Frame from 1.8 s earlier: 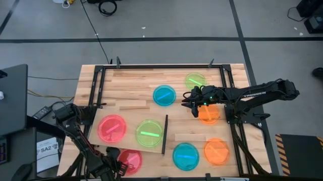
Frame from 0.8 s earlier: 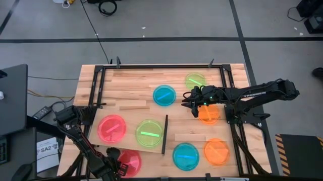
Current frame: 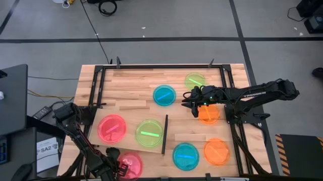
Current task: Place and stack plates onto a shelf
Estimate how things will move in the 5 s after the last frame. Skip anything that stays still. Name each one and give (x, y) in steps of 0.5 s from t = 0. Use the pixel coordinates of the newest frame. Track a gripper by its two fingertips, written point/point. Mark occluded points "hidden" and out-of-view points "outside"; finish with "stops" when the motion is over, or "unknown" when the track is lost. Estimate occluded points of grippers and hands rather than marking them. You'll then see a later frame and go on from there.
pink translucent plate: (130, 166) (132, 172) (133, 177) hidden (144, 175) (144, 165) (143, 148) (143, 136) (144, 131) stops
robot's left gripper: (116, 166)/(116, 166) (118, 171)/(118, 172) (118, 174)/(118, 174) outside (130, 179)/(130, 179) (128, 160)/(128, 160) (129, 141)/(129, 141) (131, 130)/(131, 130) (131, 126)/(131, 126) stops

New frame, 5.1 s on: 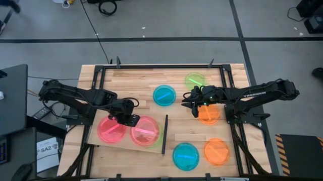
robot's left gripper: (132, 126)/(133, 126) (131, 125)/(134, 126) (131, 125)/(134, 126) (132, 121)/(135, 124) (134, 114)/(137, 118) (136, 105)/(139, 110) (141, 95)/(143, 99) (142, 81)/(144, 85) stops
robot's right gripper: (181, 104)/(182, 101) (181, 104)/(182, 101) (181, 104)/(182, 101) (181, 104)/(182, 101) (181, 104)/(182, 101) (182, 94)/(183, 92) (195, 76)/(197, 75) (206, 69)/(208, 68) (204, 71)/(206, 70) (200, 72)/(202, 72) (202, 71)/(205, 71)

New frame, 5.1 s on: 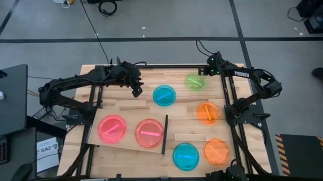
robot's right gripper: (203, 71)/(205, 71) (206, 78)/(209, 78) (206, 83)/(209, 83) (205, 83)/(208, 83) (204, 83)/(207, 83) (204, 84)/(207, 84) (203, 85)/(206, 85) (202, 86)/(205, 86) (202, 85)/(204, 86) stops

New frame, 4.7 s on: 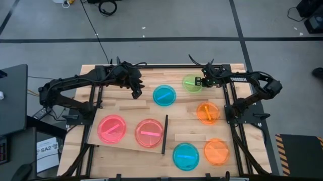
green translucent plate: (192, 83) (192, 83) (189, 82) (183, 78) (176, 70) (173, 65) (170, 66) (167, 68) stops
robot's left gripper: (142, 82)/(144, 86) (142, 82)/(144, 86) (142, 82)/(144, 86) (142, 82)/(144, 86) (146, 78)/(149, 82) (146, 69)/(149, 72) (152, 72)/(156, 75) (151, 69)/(154, 71) (150, 67)/(153, 70) stops
robot's right gripper: (202, 85)/(202, 85) (202, 85)/(202, 85) (201, 85)/(201, 85) (193, 74)/(193, 74) (187, 67)/(187, 67) (188, 63)/(188, 63) (183, 67)/(183, 67) (179, 68)/(179, 68) stops

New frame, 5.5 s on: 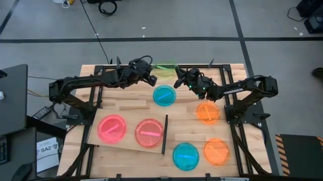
green translucent plate: (165, 69) (162, 71) (159, 72) (144, 93) (124, 117) (113, 125) (112, 128) stops
robot's left gripper: (151, 69)/(151, 69) (151, 68)/(151, 68) (147, 68)/(147, 68) (134, 86)/(134, 86) (109, 112)/(109, 112) (101, 117)/(101, 117) (102, 120)/(102, 120) (103, 119)/(104, 119) (104, 118)/(104, 118) (104, 118)/(104, 118) (104, 115)/(105, 118)
robot's right gripper: (175, 68)/(177, 68) (175, 68)/(179, 66) (184, 63)/(188, 61) (189, 66)/(193, 63) (187, 68)/(191, 65) stops

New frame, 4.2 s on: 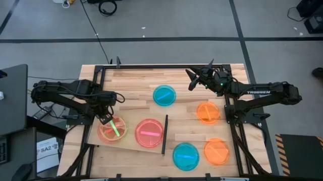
robot's left gripper: (104, 118)/(104, 118) (104, 116)/(105, 117) (103, 114)/(106, 118) (108, 111)/(110, 114) (119, 109)/(122, 112) (120, 106)/(123, 109) stops
robot's right gripper: (186, 70)/(189, 67) (186, 70)/(189, 67) (186, 70)/(189, 67) (184, 72)/(187, 69) (183, 87)/(185, 83) (194, 91)/(196, 87) (199, 97)/(200, 94) (199, 102)/(199, 99) (201, 106)/(200, 103) stops

